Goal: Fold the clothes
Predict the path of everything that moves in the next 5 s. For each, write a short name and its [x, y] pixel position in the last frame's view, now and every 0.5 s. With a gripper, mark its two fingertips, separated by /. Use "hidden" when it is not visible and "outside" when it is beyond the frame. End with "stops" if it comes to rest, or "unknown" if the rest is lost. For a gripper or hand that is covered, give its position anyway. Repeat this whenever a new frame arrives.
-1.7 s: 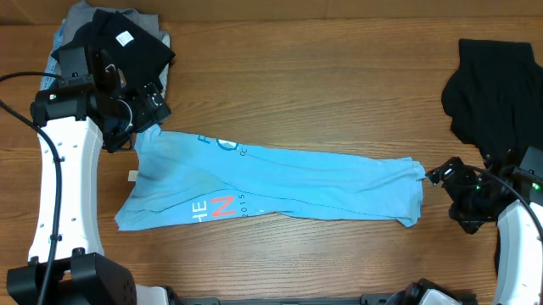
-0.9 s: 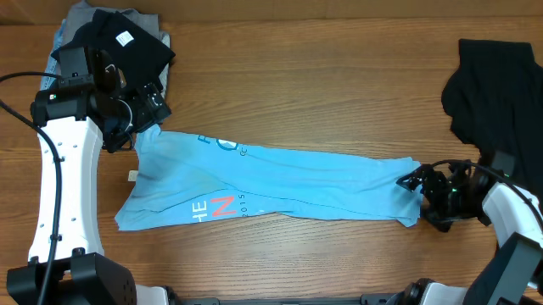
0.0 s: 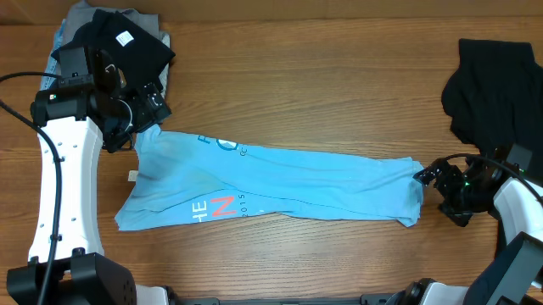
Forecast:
light blue printed T-shirt: [260, 182] [259, 182] [258, 182] [257, 182] [256, 182] [260, 182] [278, 183] [257, 182] [252, 182] stops
robot's right gripper: [414, 178]/[439, 205] [403, 177]/[429, 203] [391, 174]/[414, 198] [387, 178]/[404, 199] [384, 187]/[392, 195] [401, 197]/[401, 197] [415, 174]/[415, 174] [350, 175]/[350, 175] [299, 180]/[338, 185] [318, 174]/[356, 184] [291, 190]/[330, 191]

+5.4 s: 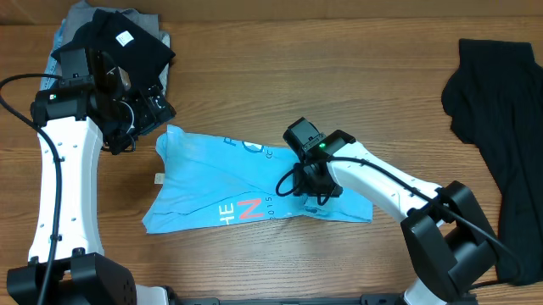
robot's right gripper: [301, 190]/[322, 191] [312, 189]/[312, 189] [299, 184]/[299, 184] [273, 190]/[282, 190] [276, 181]/[311, 183] [271, 166]/[306, 169] [277, 168]/[312, 171] [276, 167]/[312, 170] [277, 168]/[310, 170] [294, 174]/[299, 175] [297, 172]/[297, 172]

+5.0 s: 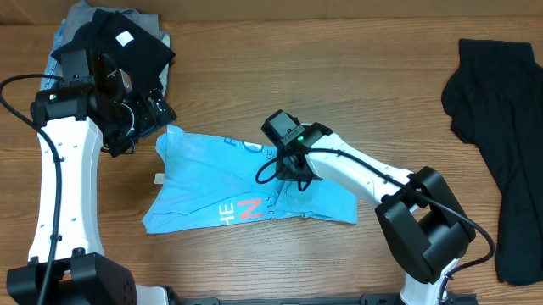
robot's right gripper: [297, 172]/[297, 172] [280, 166]/[280, 166] [265, 178]/[267, 177] [257, 179]/[290, 170] [281, 189]/[281, 189] [303, 193]/[303, 193] [288, 172]/[291, 173] [287, 169]/[291, 171] [286, 167]/[290, 167] [320, 163]/[328, 165] [336, 172]/[342, 175]

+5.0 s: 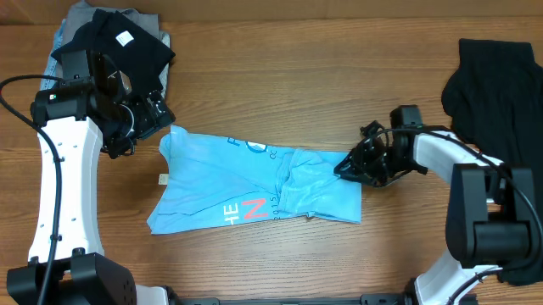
robot's left gripper: [137, 142]/[173, 117] [137, 143]/[173, 118] [137, 141]/[173, 117] [137, 141]/[173, 117] [138, 142]/[174, 119] [140, 156]/[175, 136] [131, 173]/[167, 153] [150, 187]/[183, 169] [159, 185]/[191, 168] [185, 179]/[204, 172] [181, 186]/[182, 186]
robot's right gripper: [336, 172]/[342, 175] [330, 177]/[337, 183] [319, 202]/[331, 211] [325, 202]/[336, 211] [334, 150]/[362, 166] [359, 149]/[393, 167] [361, 147]/[395, 164] [361, 150]/[395, 167] stops

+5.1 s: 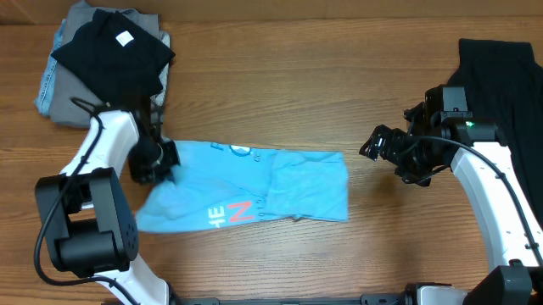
light blue printed T-shirt: [243, 185] [247, 178] [269, 182] [278, 184] [278, 182] [277, 182] [277, 182] [277, 183] [277, 182] [279, 180] [281, 178]
robot's left gripper: [171, 180]/[172, 180] [182, 144]/[182, 144] [278, 157]/[278, 157] [293, 163]/[314, 167] [218, 122]/[263, 120] [219, 117]/[260, 111] [237, 127]/[274, 123] [260, 155]/[293, 151] [281, 154]/[291, 153] [304, 127]/[304, 127] [311, 128]/[347, 129]
robot's right gripper: [361, 153]/[395, 171] [351, 149]/[385, 164] [336, 164]/[366, 179] [353, 163]/[382, 184] [360, 146]/[388, 168] [357, 135]/[383, 155] [359, 135]/[386, 155] [359, 136]/[386, 156] [359, 137]/[387, 157] stops

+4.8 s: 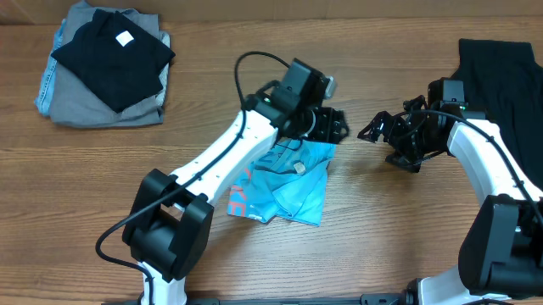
robot's left gripper: [320, 129]/[346, 130] [269, 115]/[306, 110] [183, 133]/[222, 120] [201, 160]/[242, 157] [227, 167]/[266, 169] [249, 180]/[284, 186] [273, 187]/[274, 187] [307, 216]/[307, 216] [303, 226]/[329, 236] [275, 170]/[315, 180] [230, 153]/[267, 149]
robot's right gripper: [359, 137]/[387, 158] [372, 139]/[398, 162] [377, 134]/[403, 158] [378, 131]/[403, 155] [378, 130]/[403, 154] [378, 130]/[403, 153] [378, 130]/[403, 154] [391, 127]/[415, 152] [403, 125]/[424, 153] [392, 132]/[412, 159] [330, 150]/[356, 158]

